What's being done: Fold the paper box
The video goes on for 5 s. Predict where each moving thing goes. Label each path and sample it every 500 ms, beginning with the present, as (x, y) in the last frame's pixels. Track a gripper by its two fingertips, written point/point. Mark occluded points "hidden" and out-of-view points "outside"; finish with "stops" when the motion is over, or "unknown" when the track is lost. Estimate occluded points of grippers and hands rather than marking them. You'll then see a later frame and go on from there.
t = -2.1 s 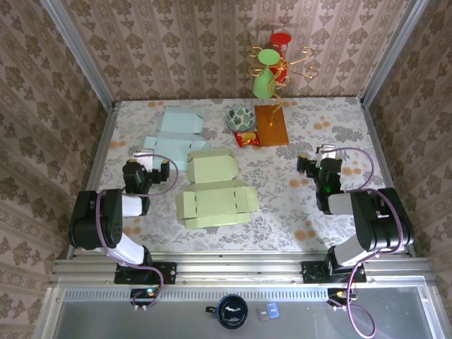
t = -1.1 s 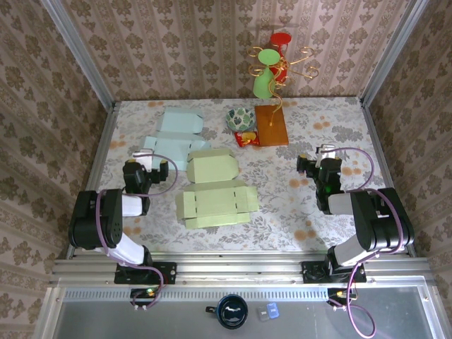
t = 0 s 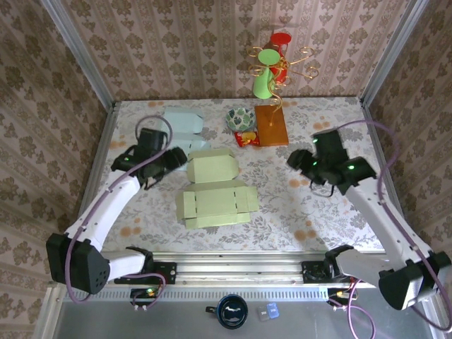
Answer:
light green paper box: (215, 191) (215, 191) (215, 191) (215, 188) (216, 183) (218, 175) (221, 172) (225, 168) stops
robot's left gripper: (167, 167)/(181, 158) (185, 223)/(194, 208) (188, 217)/(191, 205) (186, 214)/(188, 207) (187, 208)/(187, 207) (194, 194)/(194, 193) (203, 188)/(203, 188) (206, 186)/(206, 186) stops
robot's right gripper: (292, 161)/(305, 169) (255, 184)/(267, 194) (249, 181)/(260, 192) (249, 182)/(259, 193) (249, 181)/(259, 193) (255, 177)/(261, 193) (247, 183)/(250, 200) (239, 185)/(242, 198) (236, 186)/(239, 195) (235, 184)/(237, 191) (234, 182)/(235, 187)

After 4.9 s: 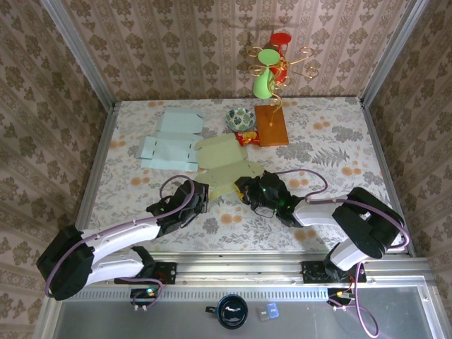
light green paper box: (225, 167) (225, 164) (226, 156) (249, 158) (275, 181) (267, 184) (264, 180) (261, 176) stops
robot's left gripper: (207, 187)/(207, 186) (208, 187)/(208, 187) (196, 188)/(197, 169) (167, 168)/(174, 150) (188, 172)/(198, 159) (204, 165)/(214, 157) (223, 158)/(229, 153) (232, 163)/(239, 157) (234, 161)/(240, 155) (205, 158)/(210, 154) (209, 166)/(218, 163)
robot's right gripper: (234, 183)/(236, 188) (233, 182)/(233, 183) (230, 165)/(230, 166) (253, 137)/(253, 138) (269, 153)/(269, 154) (257, 155)/(257, 156) (252, 152)/(252, 153) stops

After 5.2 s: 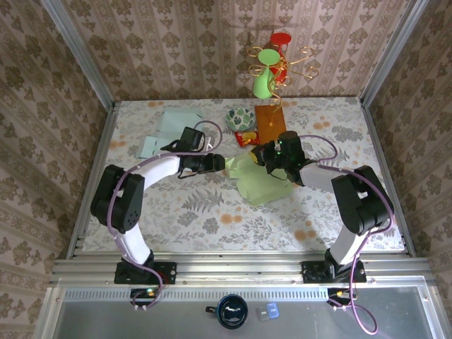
light green paper box: (263, 175) (265, 177) (268, 177) (269, 177) (270, 177) (271, 177) (272, 178) (271, 178) stops
robot's left gripper: (214, 167)/(224, 166) (220, 167)/(228, 166) (225, 170)/(232, 170) (220, 170)/(228, 172) (226, 169)/(234, 175) (234, 170)/(241, 176) (239, 168)/(245, 173) (241, 168)/(248, 172) (242, 169)/(249, 173) (241, 172)/(248, 175) (240, 170)/(247, 172)

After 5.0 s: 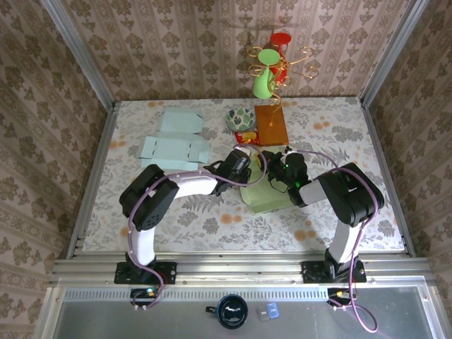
light green paper box: (268, 180) (265, 180) (259, 179) (258, 163) (253, 161) (252, 161) (251, 161) (250, 162) stops
robot's left gripper: (240, 170)/(247, 172) (241, 169)/(243, 169) (237, 164)/(238, 164) (238, 155)/(239, 155) (236, 160)/(237, 160) (238, 160)/(238, 160) (238, 161)/(239, 161) (238, 161)/(239, 161) (236, 160)/(237, 160) stops
robot's right gripper: (256, 154)/(256, 155) (256, 153)/(256, 154) (270, 126)/(273, 142) (309, 117)/(315, 128) (294, 122)/(299, 129) (283, 131)/(288, 137) (273, 138)/(277, 143) (271, 137)/(276, 141) (266, 142)/(272, 145) (260, 143)/(268, 143) (261, 145)/(267, 143)

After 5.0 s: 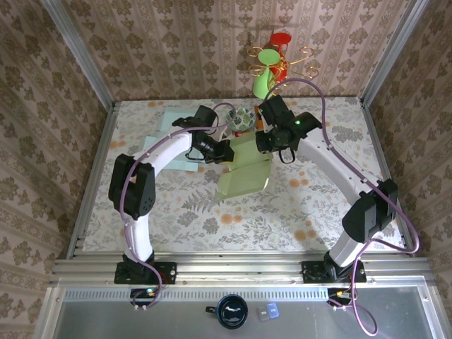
light green paper box: (248, 164) (249, 165) (251, 167) (252, 168) (253, 168) (254, 169) (253, 170) (253, 170) (252, 175) (250, 182) (249, 183)
robot's left gripper: (233, 162)/(234, 162) (233, 162)/(234, 161) (234, 161)/(235, 161) (236, 163)/(237, 163) (236, 162)/(237, 162) (236, 164)/(237, 164) (235, 164)/(236, 164) (235, 163)/(236, 163) (235, 167)/(236, 167) (237, 175)/(238, 175) (230, 175)/(238, 174)
robot's right gripper: (261, 145)/(267, 143) (268, 142)/(269, 142) (270, 140)/(270, 140) (270, 136)/(274, 134) (272, 132)/(273, 132) (274, 135)/(274, 135) (272, 146)/(283, 142) (274, 152)/(277, 151) (274, 154)/(275, 154) (273, 161)/(274, 161) (273, 162)/(274, 162)

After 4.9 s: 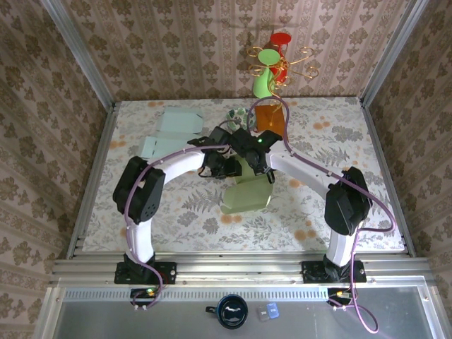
light green paper box: (249, 183) (249, 183) (249, 183) (251, 184) (264, 183) (272, 179) (271, 179) (271, 180) (271, 180) (274, 180) (278, 179)
robot's left gripper: (233, 176)/(239, 174) (226, 166)/(235, 164) (232, 164)/(233, 164) (222, 166)/(234, 164) (219, 146)/(228, 142) (217, 177)/(222, 174) (241, 175)/(245, 172) (245, 170)/(249, 167) (247, 167)/(252, 164) (247, 167)/(252, 164) (239, 164)/(248, 160)
robot's right gripper: (273, 162)/(274, 162) (273, 163)/(274, 162) (272, 163)/(273, 163) (273, 166)/(275, 165) (293, 186)/(294, 186) (283, 198)/(284, 199) (275, 199)/(276, 203) (274, 190)/(278, 205) (263, 146)/(275, 153) (252, 172)/(260, 173) (260, 165)/(261, 165)

